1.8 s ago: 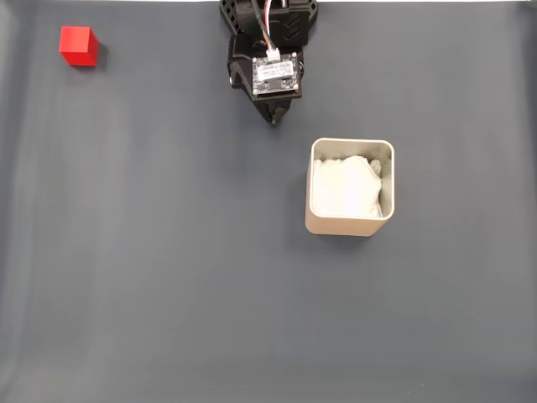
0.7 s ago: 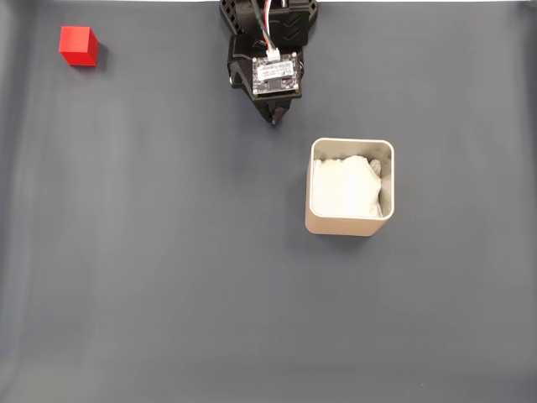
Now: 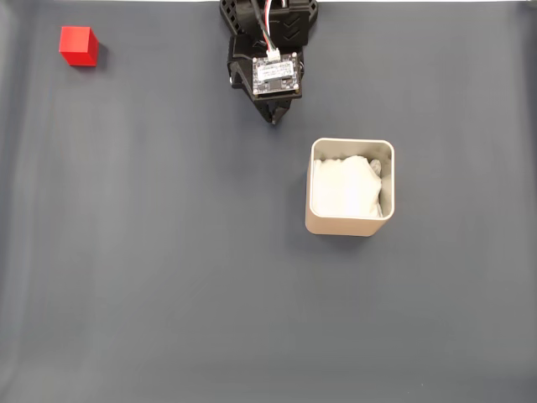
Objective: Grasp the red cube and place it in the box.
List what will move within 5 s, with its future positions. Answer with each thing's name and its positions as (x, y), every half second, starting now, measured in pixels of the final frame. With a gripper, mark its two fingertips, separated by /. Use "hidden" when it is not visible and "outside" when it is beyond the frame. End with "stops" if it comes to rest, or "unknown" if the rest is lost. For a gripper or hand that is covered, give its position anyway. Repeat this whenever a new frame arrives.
black robot gripper: (271, 123)/(275, 124) (271, 123)/(275, 124) (271, 123)/(275, 124) (268, 139)/(273, 141) (251, 150)/(257, 152) (190, 144)/(196, 147) (113, 121)/(117, 125) (54, 86)/(55, 90) (43, 64)/(43, 70) (59, 37)/(60, 44) (89, 0)/(106, 34)

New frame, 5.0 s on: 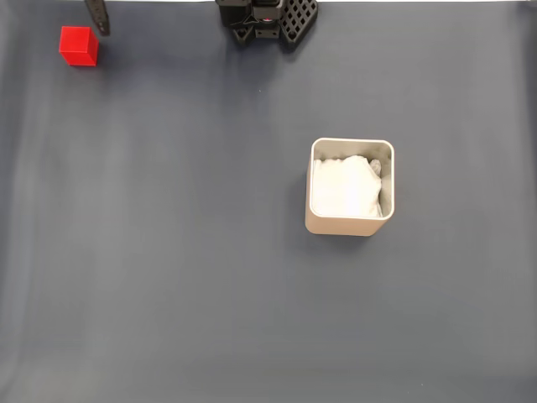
black robot gripper: (89, 0)/(106, 34) (97, 0)/(124, 47) (88, 10)/(110, 62) (79, 19)/(96, 77) (67, 26)/(78, 88) (53, 26)/(57, 90) (52, 17)/(54, 81) (59, 17)/(61, 80) (65, 17)/(68, 80) (70, 20)/(74, 82) (72, 25)/(76, 87)

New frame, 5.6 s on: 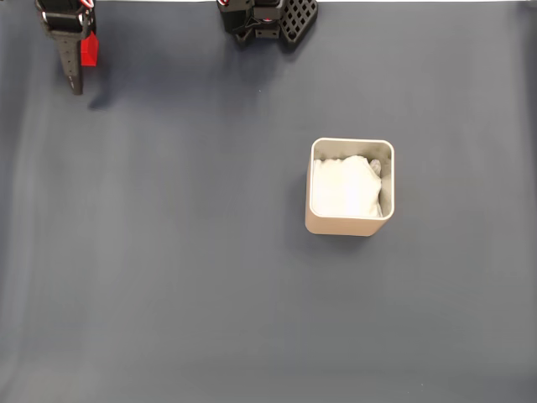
red cube: (79, 46) (79, 46) (79, 47) (82, 51) (88, 74) (103, 107) (148, 135) (200, 157) (273, 155) (320, 150) (342, 157)
black robot gripper: (74, 32)/(78, 94) (77, 36)/(82, 84) (79, 38)/(86, 71) (83, 43)/(93, 72) (89, 65)/(104, 93) (103, 98)/(125, 124) (140, 128)/(174, 149) (185, 152)/(227, 168) (252, 157)/(295, 158) (298, 152)/(340, 145) (321, 161)/(361, 148)

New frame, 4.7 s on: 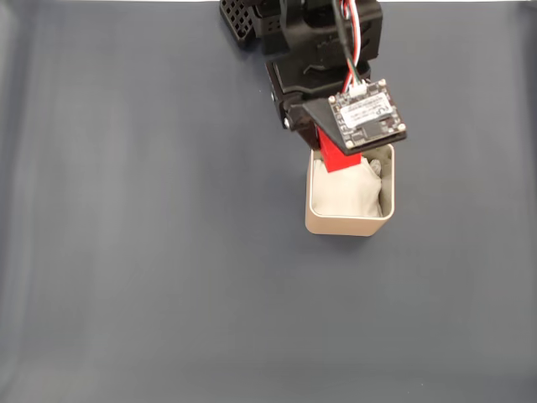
red cube: (339, 148) (344, 164) (342, 169) (341, 175) (342, 186) (336, 192) stops
black robot gripper: (317, 150)/(358, 139) (323, 168)/(363, 154) (322, 172)/(362, 159) (320, 177)/(361, 165) (319, 195)/(390, 170) (319, 201)/(409, 174) (295, 196)/(352, 179) (270, 191)/(296, 185) (254, 181)/(261, 181) (250, 162)/(256, 163) (247, 143)/(251, 145)

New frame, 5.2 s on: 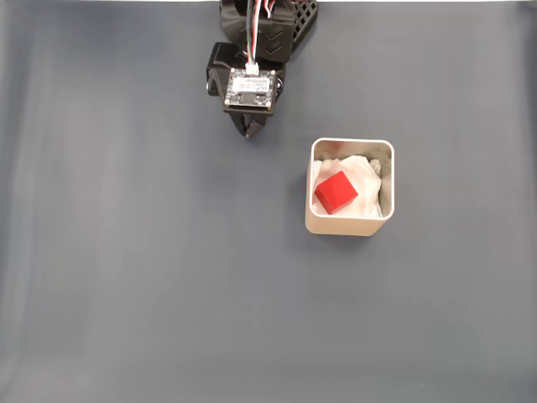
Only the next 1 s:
black robot gripper: (245, 136)/(249, 138) (250, 128)/(254, 129) (253, 121)/(258, 123)

